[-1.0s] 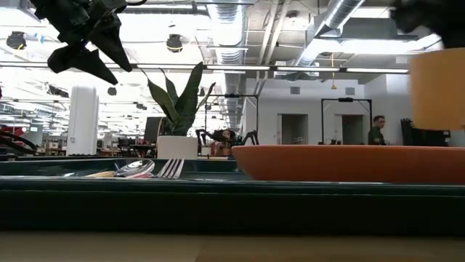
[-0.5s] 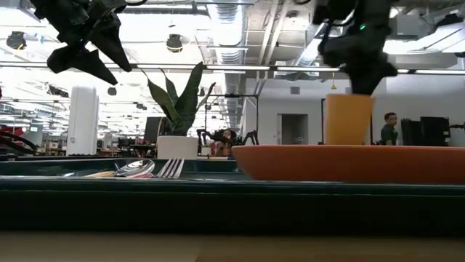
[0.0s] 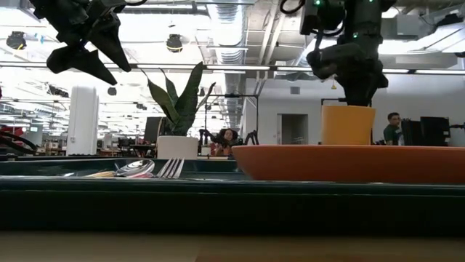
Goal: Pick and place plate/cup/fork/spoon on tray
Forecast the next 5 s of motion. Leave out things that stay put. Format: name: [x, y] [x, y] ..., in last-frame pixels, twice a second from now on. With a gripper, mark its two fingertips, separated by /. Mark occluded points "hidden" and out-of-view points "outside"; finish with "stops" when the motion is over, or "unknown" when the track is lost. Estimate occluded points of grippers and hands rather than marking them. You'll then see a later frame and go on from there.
robot's left gripper: [117, 83]/[129, 72] [117, 83]/[130, 72] [117, 83]/[130, 72] [117, 83]/[130, 72] [121, 80]/[133, 67] outside outside outside [112, 25]/[100, 1] [119, 49]/[110, 27] [120, 63]/[115, 42]
robot's right gripper: [354, 122]/[354, 122] [358, 120]/[358, 120] [353, 122]/[354, 122] [350, 121]/[354, 123] [334, 81]/[340, 88] outside outside outside [367, 36]/[363, 50] [360, 64]/[361, 75] [360, 67]/[361, 78]

